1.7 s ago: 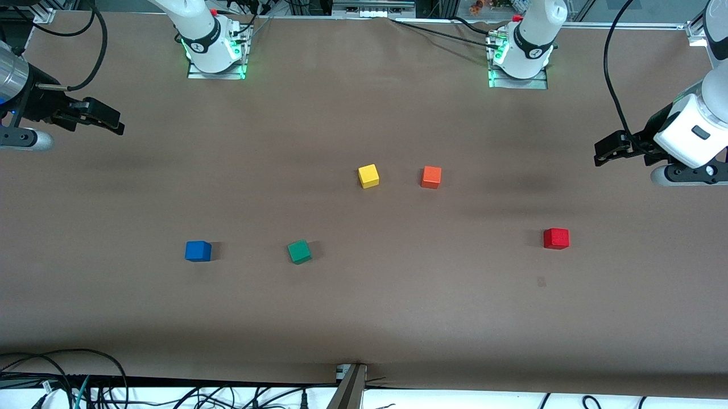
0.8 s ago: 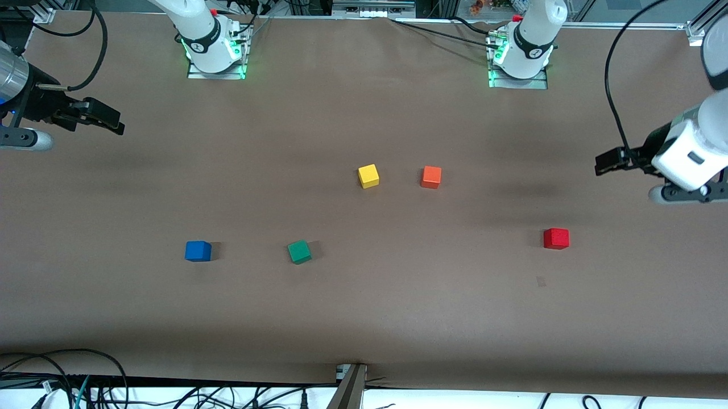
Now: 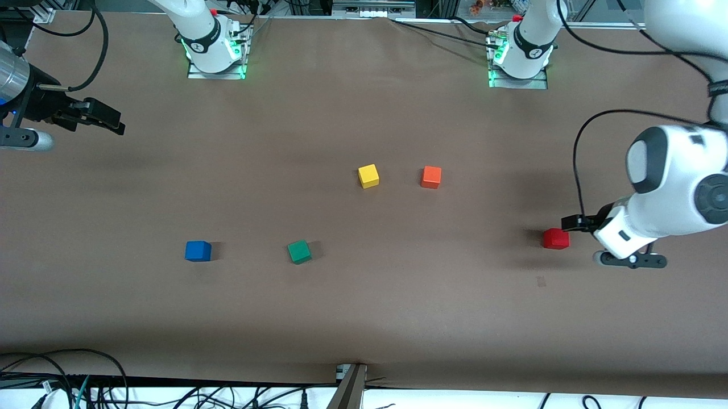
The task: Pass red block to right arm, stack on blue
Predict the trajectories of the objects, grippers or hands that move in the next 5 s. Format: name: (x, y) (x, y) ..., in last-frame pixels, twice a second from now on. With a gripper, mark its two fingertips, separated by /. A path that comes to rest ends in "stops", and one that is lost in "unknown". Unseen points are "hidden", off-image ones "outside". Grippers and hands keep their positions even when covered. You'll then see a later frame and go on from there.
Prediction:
red block: (556, 239) (556, 239) (555, 239) (554, 239) (556, 241) (532, 244) (486, 232) (434, 229) (381, 227) (340, 208) (306, 193)
robot's left gripper: (564, 228)/(601, 230) (542, 236)/(574, 238) (541, 233)/(571, 235) (546, 234)/(564, 235) (549, 236)/(567, 238) (523, 236)/(543, 241) (481, 220)/(498, 234) (436, 218)/(445, 237) (381, 214)/(386, 236) (344, 195)/(347, 219) (304, 178)/(308, 203)
robot's right gripper: (77, 127)/(120, 131) (77, 127)/(121, 131) (77, 127)/(121, 131) (77, 127)/(121, 131) (77, 127)/(121, 131) (77, 127)/(121, 131) (81, 129)/(125, 132) (97, 132)/(136, 131) (124, 139)/(160, 129) (163, 157)/(179, 149) (193, 176)/(188, 174)

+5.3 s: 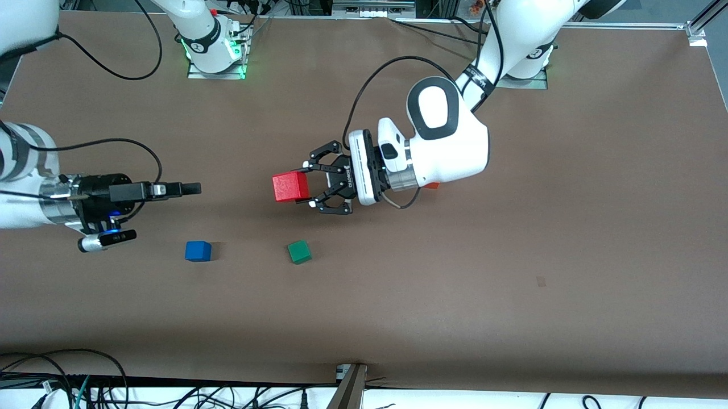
red block: (290, 186) (275, 181) (263, 183) (257, 189) (257, 197) (254, 199) (251, 201) (251, 201) (249, 202) stops
robot's left gripper: (293, 175)/(297, 200) (279, 169)/(284, 195) (264, 170)/(269, 195) (261, 176)/(267, 201) (258, 188)/(264, 212) (256, 189)/(263, 214) (255, 189)/(262, 214) (254, 189)/(262, 214) (254, 177)/(267, 218) (263, 187)/(277, 229) (330, 213)/(338, 254)
robot's right gripper: (203, 188)/(186, 188) (222, 202)/(200, 203) (235, 206)/(214, 207) (246, 208)/(223, 209) (254, 205)/(232, 211) (259, 206)/(238, 213) (262, 208)/(250, 212) (262, 208)/(250, 213) (260, 209)/(247, 213) (258, 210)/(245, 215) (255, 212)/(242, 216)

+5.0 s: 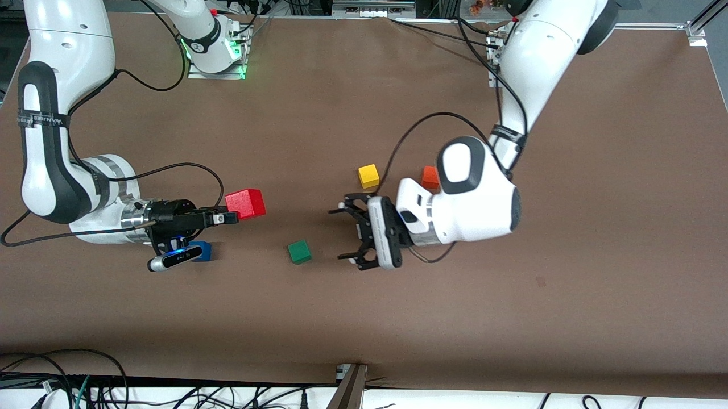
red block: (245, 204) (234, 206) (219, 208) (187, 202) (167, 202) (181, 221) (180, 232) (179, 240) (182, 245) (186, 249) (188, 250)
robot's left gripper: (333, 213)/(341, 254) (440, 223)/(447, 258) (549, 236)/(569, 272) (635, 218)/(681, 247) (627, 176)/(672, 182) (617, 168)/(661, 170) (616, 167)/(660, 169) (622, 167)/(665, 169) (614, 166)/(658, 168) stops
robot's right gripper: (255, 212)/(241, 216) (241, 213)/(233, 215) (219, 218)/(222, 218) (167, 212)/(182, 209) (152, 211)/(171, 209) (171, 230)/(190, 229) (166, 240)/(185, 239) (168, 246)/(187, 246) (171, 250)/(190, 250) (174, 256)/(193, 255) (174, 257)/(193, 256)

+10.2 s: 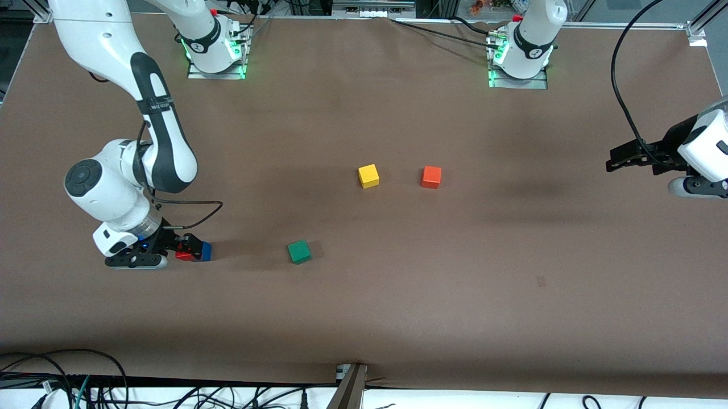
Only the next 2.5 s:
robot's right gripper: (166, 258)/(198, 257) (139, 242)/(173, 242) (103, 190)/(142, 191) (86, 142)/(130, 146) (59, 122)/(104, 127) (58, 121)/(103, 125)

